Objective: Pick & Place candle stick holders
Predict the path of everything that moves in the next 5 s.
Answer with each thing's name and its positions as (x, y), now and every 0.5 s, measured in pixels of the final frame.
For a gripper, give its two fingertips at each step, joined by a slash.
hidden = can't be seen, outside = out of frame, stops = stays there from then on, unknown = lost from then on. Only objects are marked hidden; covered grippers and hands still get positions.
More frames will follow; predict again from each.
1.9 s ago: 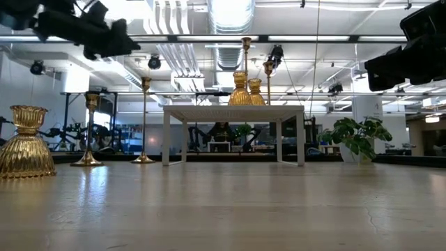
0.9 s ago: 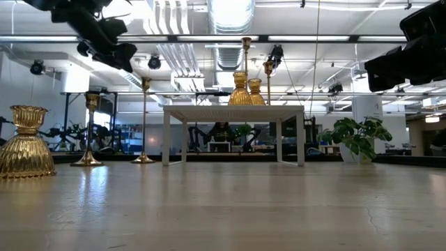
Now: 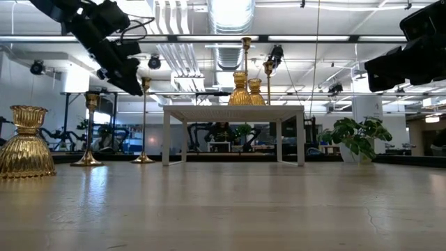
tall slim gold candlestick: (144, 121) (144, 121) (143, 120) (142, 120) (142, 116) (144, 102) (146, 68) (169, 45) (189, 50) (199, 57) (207, 62)
robot's left gripper: (133, 89)/(140, 89) (139, 99)/(148, 99) (143, 105)/(151, 106) (146, 103)/(147, 103) (146, 101)/(146, 101) (145, 88)/(146, 88) (145, 55)/(146, 55) (163, 29)/(164, 29) (184, 35)/(185, 35) (195, 41)/(196, 41) (204, 45)/(204, 45)

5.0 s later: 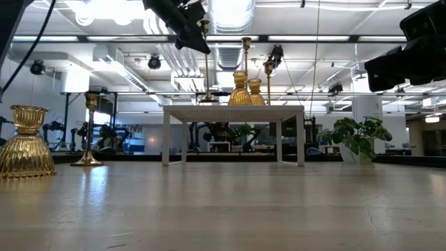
tall slim gold candlestick: (207, 62) (214, 66) (219, 69) (219, 70) (220, 73) stops
robot's left gripper: (204, 45)/(204, 45) (211, 47)/(212, 46) (217, 53)/(218, 53) (217, 54)/(217, 54) (218, 58)/(219, 58) (220, 60)/(220, 60) (220, 61)/(220, 60) (220, 63)/(221, 62) (221, 61)/(222, 60) (216, 65)/(219, 62) (209, 65)/(214, 63)

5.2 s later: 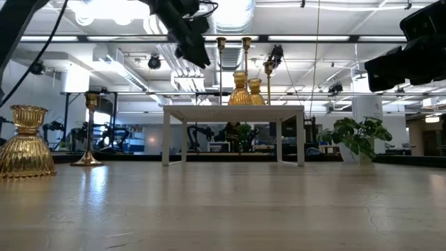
robot's left gripper: (202, 61)/(207, 58) (174, 45)/(179, 41) (144, 27)/(152, 24) (105, 55)/(119, 51) (85, 77)/(103, 74) (71, 101)/(92, 100) (65, 127)/(88, 128) (72, 132)/(94, 130) (82, 128)/(101, 125) (95, 120)/(99, 120) (98, 118)/(98, 118)

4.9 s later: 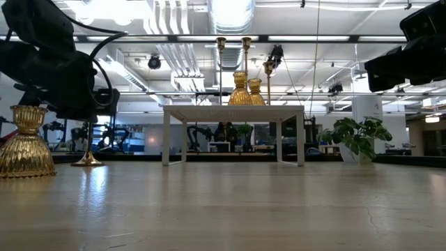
short slim gold candlestick: (90, 129) (90, 129) (90, 129) (90, 129) (90, 129) (90, 129) (90, 129) (92, 125) (96, 115) (107, 102) (129, 82)
robot's left gripper: (98, 118)/(99, 118) (98, 118)/(98, 118) (98, 117)/(98, 117) (92, 120)/(103, 120) (77, 132)/(99, 132) (82, 119)/(103, 119) (84, 113)/(106, 113) (92, 117)/(95, 117) (97, 112)/(99, 113) (109, 84)/(112, 84) (136, 57)/(138, 56)

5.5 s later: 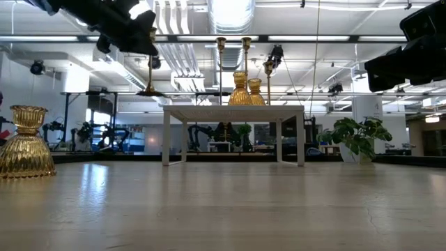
short slim gold candlestick: (151, 63) (160, 60) (170, 64) (186, 70) (190, 76) (193, 82) (193, 84) stops
robot's left gripper: (150, 47)/(152, 46) (158, 43)/(160, 42) (169, 47)/(170, 46) (188, 53)/(189, 52) (190, 61)/(191, 60) (196, 65)/(197, 64) (196, 71)/(197, 70) stops

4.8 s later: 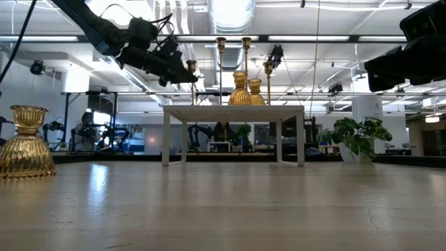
robot's left gripper: (194, 73)/(195, 72) (193, 73)/(195, 72) (194, 72)/(195, 71) (192, 73)/(196, 70) (190, 75)/(197, 71) (186, 87)/(193, 82) (161, 77)/(169, 73) (122, 69)/(128, 59) (77, 68)/(88, 52) (64, 81)/(82, 65) (61, 65)/(87, 47)

